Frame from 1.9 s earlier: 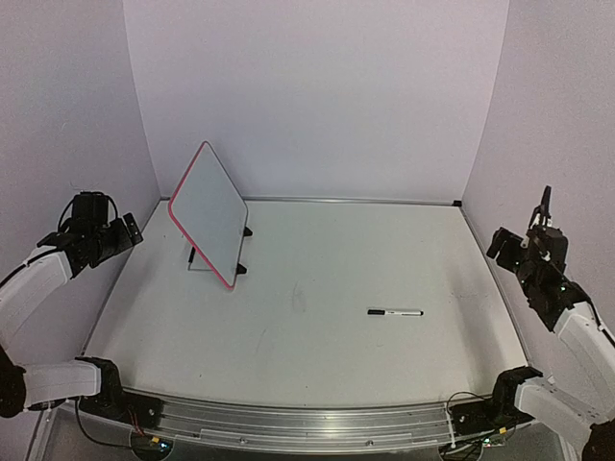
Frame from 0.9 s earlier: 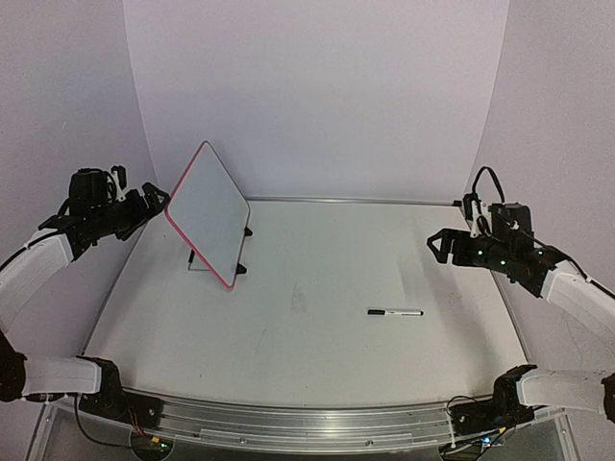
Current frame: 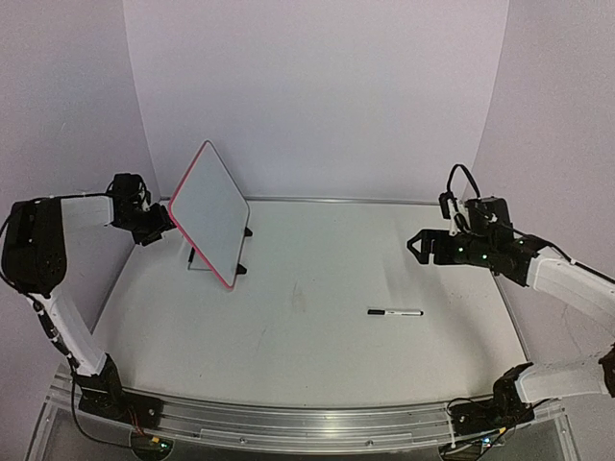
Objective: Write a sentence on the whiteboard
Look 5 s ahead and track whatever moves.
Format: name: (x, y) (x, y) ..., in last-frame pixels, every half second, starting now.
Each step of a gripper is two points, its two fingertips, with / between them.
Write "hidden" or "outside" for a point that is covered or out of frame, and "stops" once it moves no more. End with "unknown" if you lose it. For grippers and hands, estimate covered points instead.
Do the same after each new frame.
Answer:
red-framed whiteboard on stand: (211, 214) (210, 214) (210, 214) (211, 214) (236, 224) (274, 247) (279, 250) (279, 249) (280, 245) (304, 230) (318, 222)
left gripper: (177, 227)/(175, 223) (194, 246)/(194, 240) (197, 248)/(197, 242) (199, 247)/(199, 243) (217, 251)/(217, 247) (250, 255)/(250, 251) (245, 251)/(245, 246) (220, 231)/(219, 227) (202, 216)/(201, 213) (190, 210)/(188, 207) (187, 213)/(186, 210)
right gripper: (407, 247)/(407, 242) (390, 257)/(390, 253) (370, 265)/(371, 260) (356, 274)/(357, 270) (324, 293)/(324, 289) (297, 315)/(297, 310) (285, 337)/(287, 332) (274, 333)/(280, 327) (274, 329)/(279, 324) (275, 306)/(279, 302) (283, 292)/(286, 287)

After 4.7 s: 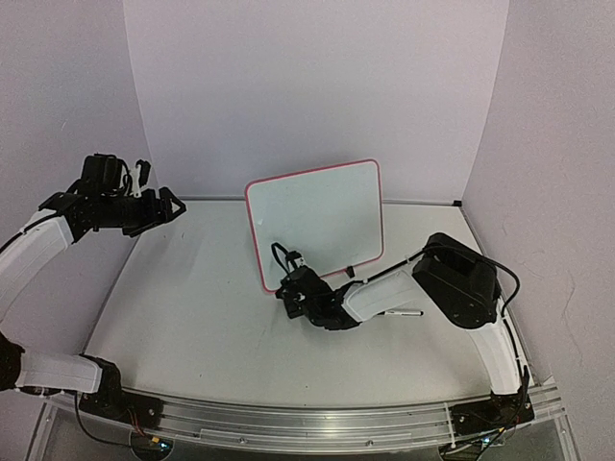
white marker: (398, 312) (398, 312) (398, 312) (398, 312) (398, 312) (398, 312) (397, 312) (394, 312) (385, 284) (371, 234) (365, 209)
black marker cap: (376, 312) (376, 312) (376, 312) (376, 312) (376, 312) (376, 312) (375, 314) (377, 319) (372, 300) (355, 254) (348, 232)
left gripper: (186, 209)/(184, 206) (188, 216)/(187, 212) (191, 221)/(190, 217) (198, 220)/(197, 216) (196, 227)/(195, 223) (197, 227)/(196, 224) (197, 228)/(196, 224) (199, 228)/(198, 224) (219, 224)/(219, 220) (295, 241)/(295, 235) (348, 249)/(347, 242)
right gripper: (276, 296)/(280, 292) (289, 288)/(292, 283) (318, 283)/(322, 278) (410, 290)/(417, 288) (422, 303)/(423, 299) (422, 315)/(414, 304) (421, 316)/(411, 306) (414, 307)/(410, 302) (400, 268)/(398, 263) (388, 211)/(389, 207) (383, 185)/(386, 181)

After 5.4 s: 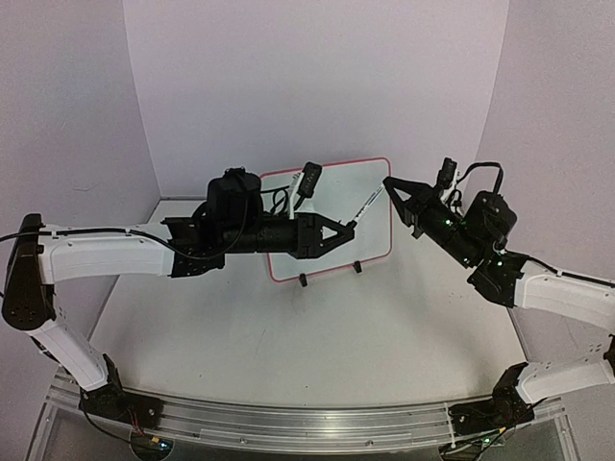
white marker: (367, 206) (366, 210) (368, 246) (347, 263) (344, 264) (346, 261) (346, 264) (347, 265) (351, 262) (355, 259) (374, 243)
black marker cap: (349, 229) (346, 233) (338, 262) (315, 273) (311, 271) (314, 267) (315, 270) (316, 271) (316, 268) (313, 267) (284, 270)
left gripper: (354, 236)/(353, 230) (352, 241)/(351, 236) (340, 273)/(338, 267) (313, 282)/(313, 277) (308, 283)/(308, 276) (311, 278)/(311, 272) (312, 280)/(312, 275) (313, 281)/(313, 276) (313, 279)/(313, 273) (309, 277)/(309, 271) (280, 280)/(280, 274)
right gripper: (383, 182)/(386, 178) (384, 186)/(387, 181) (383, 202)/(386, 196) (373, 235)/(359, 219) (357, 258)/(352, 246) (352, 264)/(347, 250) (350, 266)/(344, 254) (345, 268)/(342, 259) (347, 266)/(345, 260) (355, 262)/(353, 256) (375, 246)/(374, 240)

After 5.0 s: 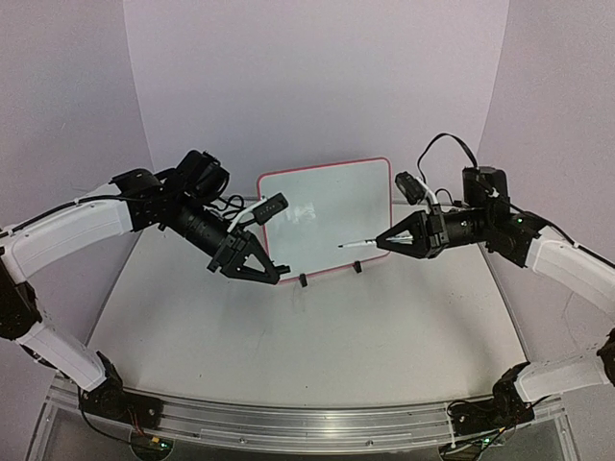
white marker: (376, 242) (398, 234) (406, 244) (407, 252) (408, 252) (386, 249) (357, 239) (345, 233) (342, 236) (339, 236) (313, 225)
black marker cap: (282, 270) (276, 299) (287, 308) (283, 322) (280, 330) stops
left gripper: (278, 280)/(278, 275) (277, 307)/(276, 302) (288, 315)/(286, 310) (285, 324)/(284, 319) (276, 305)/(281, 297) (266, 244)/(268, 238) (263, 216)/(264, 209) (267, 218)/(268, 212) (268, 215)/(268, 211) (260, 222)/(260, 218) (260, 222)/(260, 218)
right gripper: (377, 245)/(376, 238) (396, 238)/(396, 232) (403, 246)/(403, 241) (405, 254)/(405, 249) (405, 254)/(405, 249) (383, 252)/(383, 247) (354, 242)/(354, 238) (343, 236)/(343, 231) (340, 240)/(340, 234) (336, 239)/(336, 234) (311, 228)/(311, 222)

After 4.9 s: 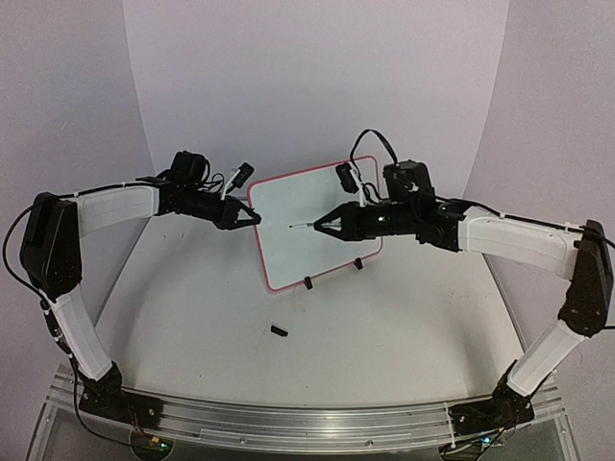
white marker: (316, 226) (293, 218) (288, 215) (285, 211) (283, 209) (281, 203) (281, 195) (285, 202) (289, 209) (289, 201) (291, 198)
right gripper: (314, 229)/(314, 223) (292, 221)/(292, 216) (286, 218)/(286, 213) (283, 214)/(283, 209) (281, 212)/(281, 208) (278, 206)/(278, 201) (279, 198)/(279, 193) (283, 205)/(283, 200) (286, 212)/(286, 208) (286, 204)/(286, 199) (288, 201)/(289, 196)

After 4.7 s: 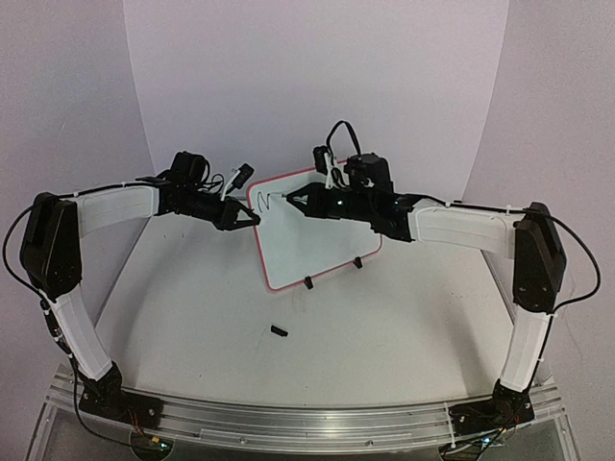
white marker: (288, 197) (292, 199) (295, 200) (293, 200) (292, 203) (295, 206) (298, 202) (298, 197) (293, 201) (293, 209) (303, 206)
right gripper: (286, 200)/(286, 195) (290, 202)/(290, 197) (292, 203)/(293, 198) (291, 203)/(292, 198) (291, 206)/(291, 201) (293, 209)/(293, 205) (296, 205)/(296, 200) (296, 200)/(296, 195) (290, 204)/(291, 199) (292, 213)/(292, 209) (300, 210)/(301, 205)

